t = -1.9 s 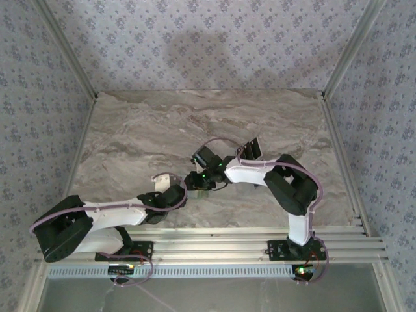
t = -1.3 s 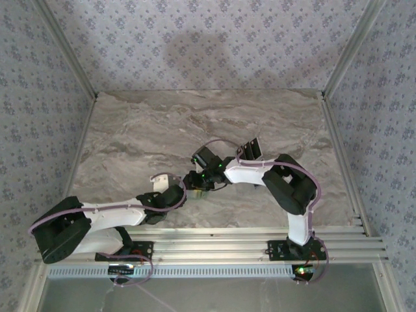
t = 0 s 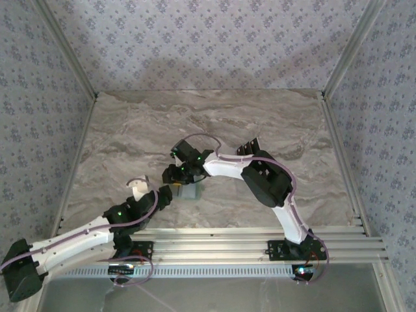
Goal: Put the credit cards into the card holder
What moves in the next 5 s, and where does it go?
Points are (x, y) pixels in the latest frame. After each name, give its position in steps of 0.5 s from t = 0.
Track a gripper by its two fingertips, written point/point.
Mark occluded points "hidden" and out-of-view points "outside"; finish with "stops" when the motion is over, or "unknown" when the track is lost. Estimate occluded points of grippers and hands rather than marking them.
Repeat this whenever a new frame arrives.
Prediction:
black credit card: hidden hidden hidden (246, 166) (246, 166) (245, 165) (240, 166) (214, 171) (187, 184) (185, 185) (183, 187)
robot's left gripper: (143, 194)/(165, 187) (142, 196)/(165, 189) (146, 189)/(169, 183) (149, 187)/(172, 182) (149, 187)/(172, 183) (150, 187)/(173, 183) (149, 186)/(173, 181) (143, 184)/(166, 177) stops
robot's right gripper: (165, 182)/(173, 183) (172, 172)/(181, 172) (231, 166)/(240, 165) (255, 171)/(261, 169) (257, 174)/(261, 173) (255, 174)/(256, 173) (253, 171)/(253, 171) (211, 171)/(211, 171) (187, 180)/(187, 180) (183, 181)/(183, 181) (190, 186)/(190, 186)

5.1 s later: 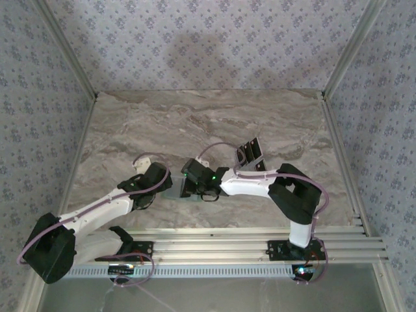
green card holder: (181, 187) (190, 185) stops
black credit card: (185, 187) (193, 182) (192, 178) (197, 180) (200, 180) (198, 179) (188, 173) (190, 176) stops
robot's left gripper: (141, 183)/(163, 175) (142, 183)/(165, 176) (151, 186)/(174, 181) (157, 185)/(180, 182) (152, 190)/(175, 186) (149, 193)/(171, 188) stops
robot's right gripper: (191, 186)/(192, 186) (197, 179)/(197, 179) (194, 176)/(194, 176) (203, 178)/(203, 178) (202, 178)/(202, 178) (199, 177)/(200, 177) (192, 171)/(192, 171) (193, 174)/(193, 174) stops

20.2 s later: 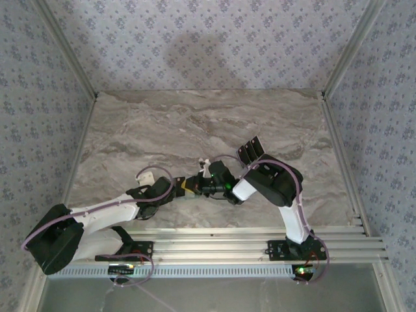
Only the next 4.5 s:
black credit card: (179, 187) (177, 187) (177, 187) (177, 187) (177, 187) (176, 187) (174, 187) (174, 187) (171, 187) (170, 188)
robot's left gripper: (143, 198)/(164, 190) (142, 198)/(163, 190) (135, 190)/(157, 181) (133, 200)/(154, 190) (133, 203)/(155, 193) stops

